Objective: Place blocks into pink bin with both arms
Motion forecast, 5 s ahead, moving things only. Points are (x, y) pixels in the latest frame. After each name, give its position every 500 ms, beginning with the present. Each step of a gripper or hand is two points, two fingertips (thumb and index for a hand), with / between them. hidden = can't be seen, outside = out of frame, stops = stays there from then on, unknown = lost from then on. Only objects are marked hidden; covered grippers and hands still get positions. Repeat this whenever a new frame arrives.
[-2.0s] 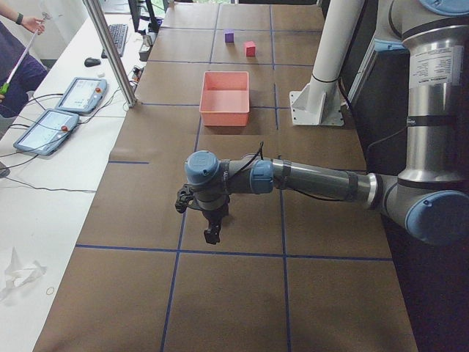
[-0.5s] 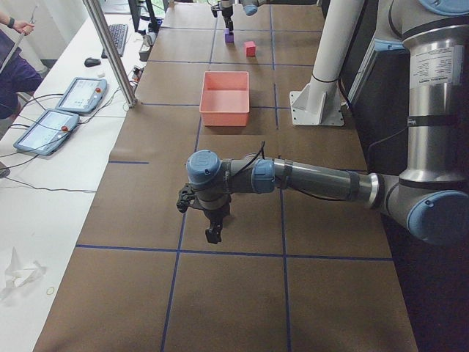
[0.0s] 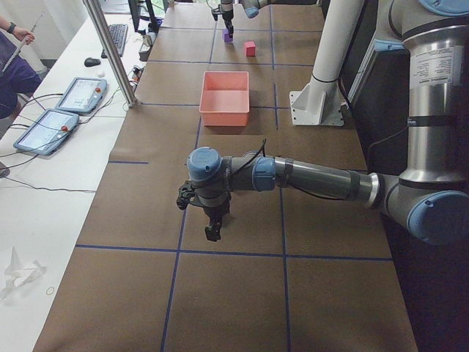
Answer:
purple block: (228, 36) (225, 41) (221, 46) (226, 68) (230, 92) (234, 109) stops
orange block: hidden hidden (213, 205) (213, 205) (213, 205) (212, 203) (208, 194) (203, 184) (201, 170) (208, 132) (215, 93)
long reacher stick: (13, 56) (17, 56) (20, 56) (21, 56) (22, 56) (22, 57) (20, 57) (19, 57) (18, 56) (23, 49) (28, 42)
hand on the right: (32, 35)/(32, 40) (34, 38)/(33, 43) (35, 40)/(34, 45) (37, 40)/(36, 46) (39, 40)/(38, 46) (41, 40)/(39, 46) (39, 39)/(37, 45) (37, 37)/(35, 44) (35, 36)/(34, 42) stops
robot's left gripper: (218, 237)/(226, 213) (199, 222)/(210, 200) (192, 212)/(204, 191) (198, 206)/(211, 187) (196, 210)/(209, 192) (204, 209)/(216, 193) (211, 212)/(222, 196) (213, 204)/(220, 195) (195, 173)/(201, 164) (198, 123)/(201, 115) (217, 94)/(217, 86)
robot's right gripper: (232, 38)/(229, 32) (225, 35)/(224, 31) (223, 47)/(224, 42) (231, 71)/(233, 66) (234, 77)/(238, 68) (237, 72)/(241, 64) (237, 70)/(240, 61) (232, 60)/(233, 52) (229, 46)/(228, 38) (233, 32)/(230, 24) (242, 27)/(237, 19)

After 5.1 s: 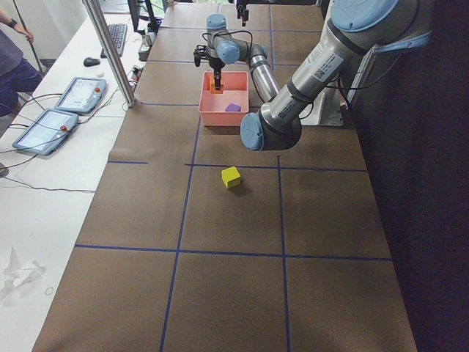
red block: hidden hidden hidden hidden hidden hidden hidden (233, 66) (238, 84) stops
orange block: (216, 86) (215, 94) (214, 102) (213, 108) (213, 108) hidden hidden hidden (213, 108) stops
long reacher stick: (29, 40) (34, 36) (38, 32) (38, 34) (25, 49) (18, 60) (12, 71) (9, 81) (15, 90) (17, 71) (15, 51)
hand on the right: (32, 36)/(32, 42) (32, 23)/(33, 28) (32, 11)/(34, 15) (31, 4)/(34, 8) (30, 14)/(32, 19) (28, 25)/(31, 30) (26, 36)/(29, 42) (25, 45)/(28, 52) (24, 49)/(27, 56) (29, 48)/(32, 55) (28, 42)/(32, 49)
robot's left gripper: (218, 91)/(218, 83) (219, 88)/(219, 76) (219, 88)/(219, 76) (219, 89)/(219, 77) (220, 91)/(219, 78) (217, 104)/(221, 91) (215, 127)/(223, 115) (219, 150)/(230, 137) (222, 162)/(235, 149) (222, 167)/(237, 157) (221, 172)/(238, 162)
robot's right gripper: (243, 26)/(239, 19) (246, 29)/(242, 23) (248, 40)/(245, 33) (252, 48)/(249, 41) (252, 53)/(250, 47) (249, 51)/(247, 47) (236, 58)/(237, 53) (233, 69)/(236, 64) (233, 73)/(237, 65) (235, 70)/(238, 62) (235, 70)/(239, 62)

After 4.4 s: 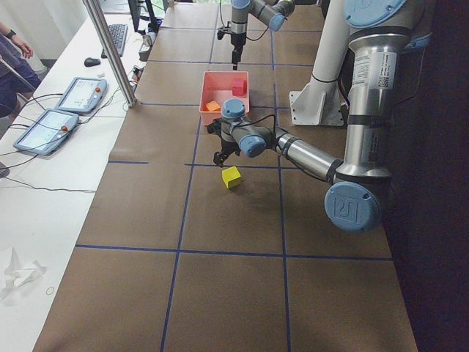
yellow block: (232, 177) (232, 177) (232, 177) (232, 177) (230, 173) (220, 160) (214, 142) (219, 109) (225, 84) (233, 93) (240, 101)
long reacher stick: (18, 75) (16, 54) (14, 34) (26, 26) (41, 28) (42, 33) (39, 39) (26, 50) (14, 58) (10, 51) (7, 47)
hand on the right: (29, 49)/(32, 56) (28, 43)/(32, 50) (28, 36)/(32, 43) (29, 18)/(33, 23) (31, 2)/(34, 5) (34, 12)/(37, 16) (35, 21)/(39, 27) (33, 27)/(34, 34) (32, 33)/(31, 39) outside outside
hand on the left: outside outside (3, 40)/(3, 46) outside outside outside outside outside (8, 80)/(12, 86) (8, 71)/(11, 77) (9, 62)/(11, 68)
robot's left gripper: (222, 166)/(237, 156) (221, 171)/(238, 161) (222, 177)/(238, 168) (226, 181)/(242, 170) (229, 182)/(241, 173) (225, 175)/(235, 167) (208, 146)/(215, 137) (213, 107)/(216, 98) (226, 89)/(227, 79) (226, 103)/(230, 90) (205, 139)/(215, 125)
robot's right gripper: (235, 70)/(238, 62) (235, 70)/(239, 62) (236, 70)/(239, 62) (237, 71)/(240, 63) (237, 70)/(240, 62) (231, 64)/(233, 56) (227, 50)/(227, 42) (226, 27)/(223, 20) (231, 14)/(226, 8) (237, 7)/(232, 1) outside

